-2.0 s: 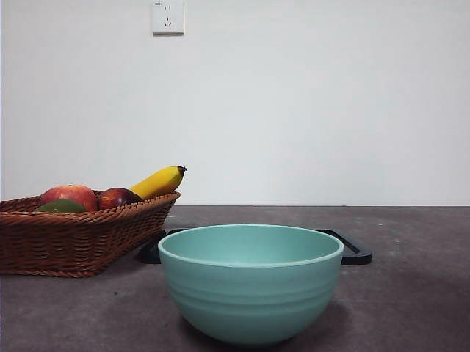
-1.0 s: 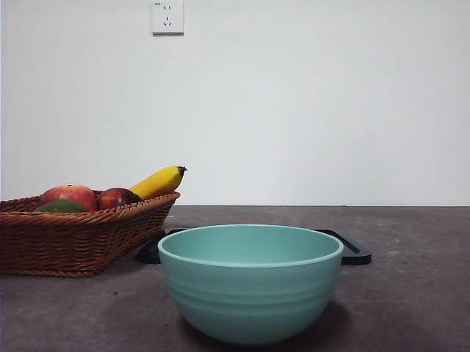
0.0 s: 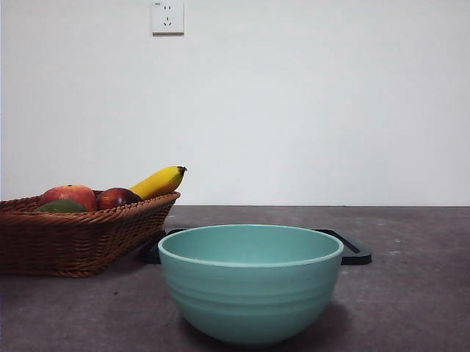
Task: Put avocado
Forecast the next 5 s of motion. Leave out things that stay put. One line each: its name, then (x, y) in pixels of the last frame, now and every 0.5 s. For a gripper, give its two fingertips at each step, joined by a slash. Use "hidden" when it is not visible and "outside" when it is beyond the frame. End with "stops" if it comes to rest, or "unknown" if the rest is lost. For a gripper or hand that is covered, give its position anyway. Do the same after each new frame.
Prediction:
green avocado: (60, 222) (60, 222) (60, 222) (60, 222) (60, 222) (60, 222) (57, 222) (55, 211) (84, 126) (147, 89) (229, 203)
left gripper: outside outside (0, 60)/(29, 41) (9, 101)/(54, 86) (23, 173)/(79, 167) (29, 217)/(86, 216) (32, 228)/(80, 228) (40, 209)/(85, 215) (67, 120)/(116, 122) (131, 89)/(187, 81) (219, 194)/(272, 198)

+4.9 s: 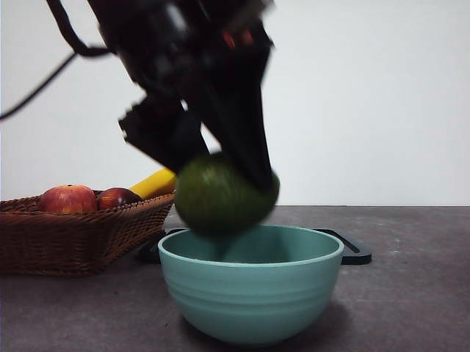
green avocado: (226, 195) (251, 256) (259, 277) (259, 277) (259, 277) (259, 277) (259, 277) (259, 276) (246, 226) (243, 189) (251, 211)
teal bowl: (250, 283) (250, 283) (250, 283) (250, 283) (250, 283) (250, 283) (250, 283) (250, 282) (239, 230) (239, 192) (249, 213)
left gripper: (217, 187)/(269, 188) (239, 246)/(293, 261) (240, 247)/(294, 258) (225, 145)/(273, 130) (91, 32)/(127, 2) (43, 59)/(70, 4) (16, 74)/(38, 6) stops
right gripper: outside outside outside outside (427, 10)/(454, 59) (347, 97)/(383, 133) (291, 190)/(327, 208) (280, 247)/(301, 250) (276, 207)/(284, 208) (274, 177)/(280, 178) (277, 201)/(287, 205)

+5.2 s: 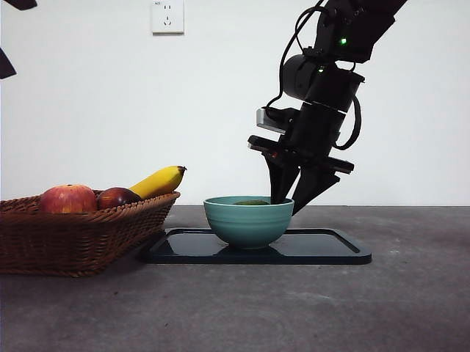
left gripper: (15, 74)/(36, 6) (15, 74)/(36, 6) (21, 72)/(43, 4) (25, 69)/(46, 6) (31, 49)/(38, 29) (38, 35)/(42, 29) (43, 25)/(48, 19) outside outside outside outside
right gripper: (275, 210)/(289, 216) (303, 70)/(325, 78) (357, 0)/(378, 8) (376, 11)/(395, 39) (382, 20)/(392, 34) stops

